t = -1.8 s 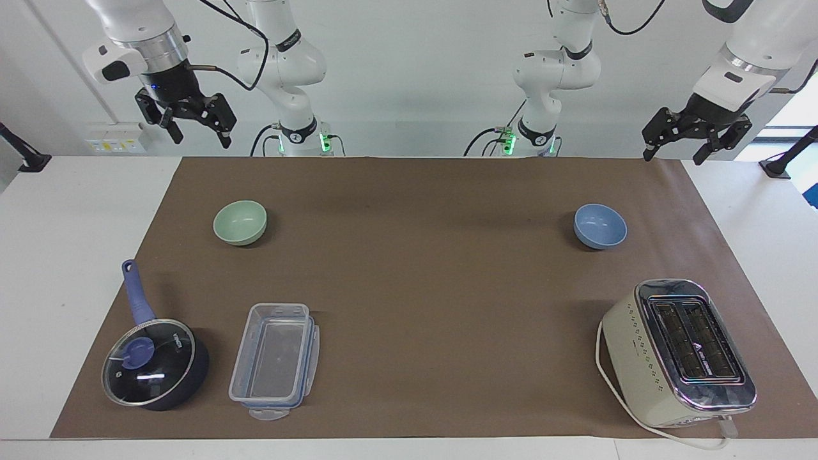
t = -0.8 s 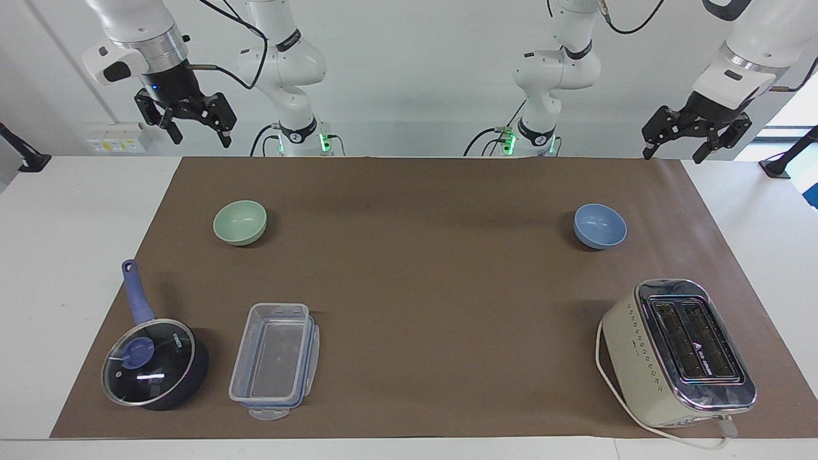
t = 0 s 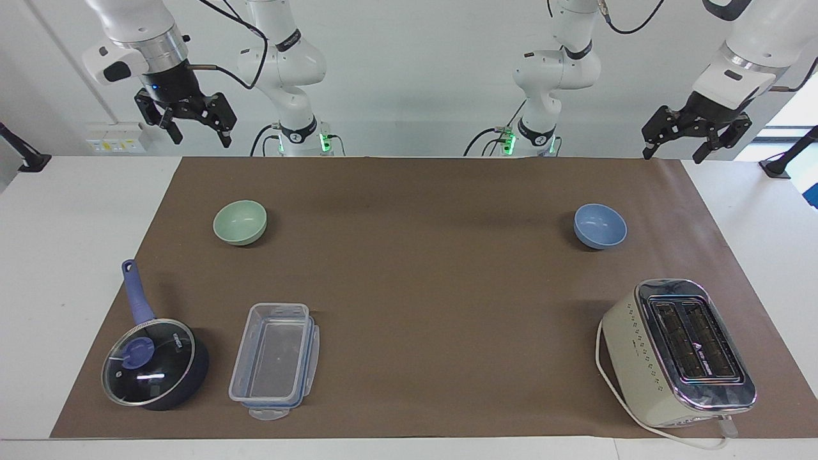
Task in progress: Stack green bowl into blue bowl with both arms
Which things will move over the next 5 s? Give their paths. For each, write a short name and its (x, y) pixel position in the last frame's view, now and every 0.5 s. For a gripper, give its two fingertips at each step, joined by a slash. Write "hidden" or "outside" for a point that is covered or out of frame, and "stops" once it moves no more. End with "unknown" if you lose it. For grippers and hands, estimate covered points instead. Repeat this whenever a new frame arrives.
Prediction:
robot's left gripper: (649, 157)/(696, 160) (649, 157)/(696, 160) (649, 156)/(695, 160) (648, 156)/(695, 160) (647, 156)/(693, 160) (644, 156)/(691, 160) (652, 160)/(698, 163) (657, 191)/(699, 194) (635, 215)/(672, 219) (625, 223)/(658, 228) (616, 229)/(645, 233)

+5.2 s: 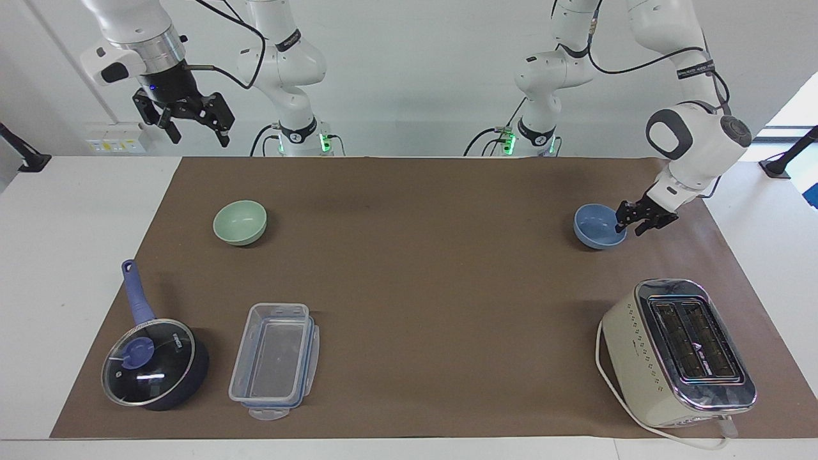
blue bowl: (599, 226) (601, 231) (601, 231) (604, 229) (537, 225) (462, 224) (432, 227) stops
robot's left gripper: (618, 231)/(638, 234) (624, 234)/(626, 234) (624, 234)/(626, 234) (631, 230)/(632, 230) (560, 226)/(561, 226) (479, 221)/(480, 221) (450, 227)/(452, 227) (439, 224)/(464, 225) (482, 207)/(518, 210) (580, 188)/(622, 192) (640, 168)/(685, 172)
robot's right gripper: (179, 140)/(224, 143) (179, 140)/(224, 143) (179, 140)/(224, 143) (179, 140)/(224, 143) (178, 140)/(223, 143) (173, 153)/(218, 157) (178, 189)/(218, 189) (193, 211)/(228, 210) (201, 225)/(235, 223) (210, 231)/(234, 230) (216, 230)/(217, 230)

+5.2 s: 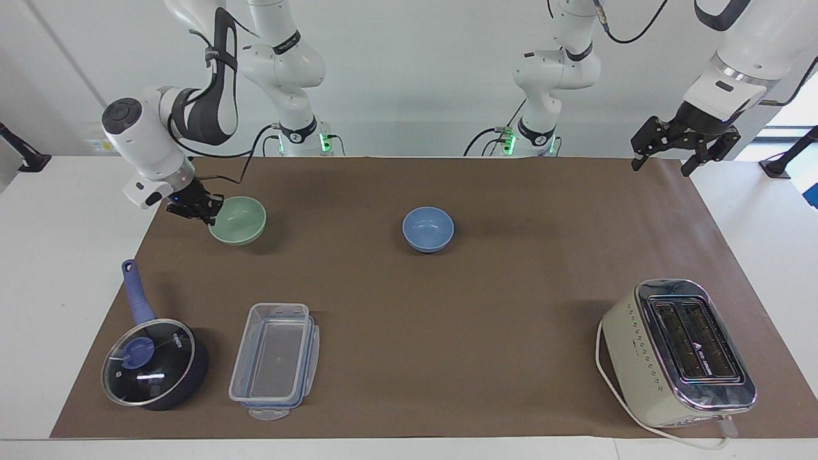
green bowl: (238, 220) (252, 202) (336, 192) (406, 193) (427, 203) (426, 212) (428, 220) stops
robot's right gripper: (210, 223)/(212, 223) (222, 205)/(224, 204) (311, 193)/(313, 192) (390, 194)/(392, 194) (399, 207)/(401, 207) (399, 218)/(400, 218) (401, 223)/(402, 223) stops

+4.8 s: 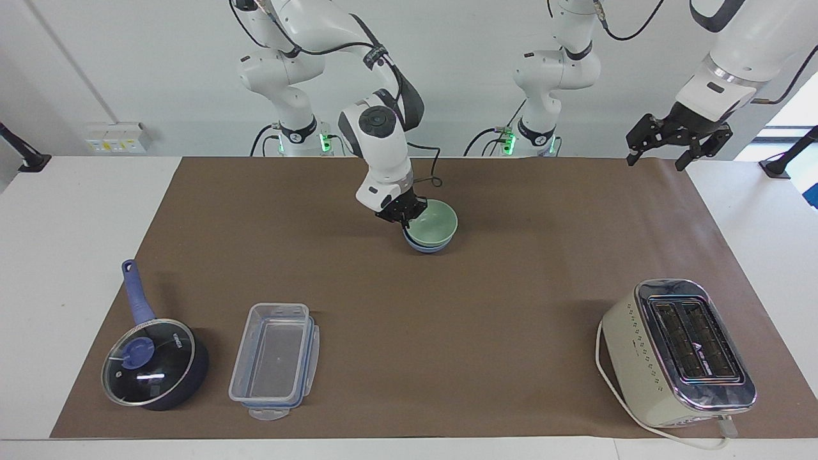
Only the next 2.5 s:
robot's right gripper: (405, 227)/(407, 226) (398, 229)/(409, 227) (381, 230)/(415, 225) (328, 227)/(368, 225) (298, 208)/(340, 209) (232, 175)/(275, 180)

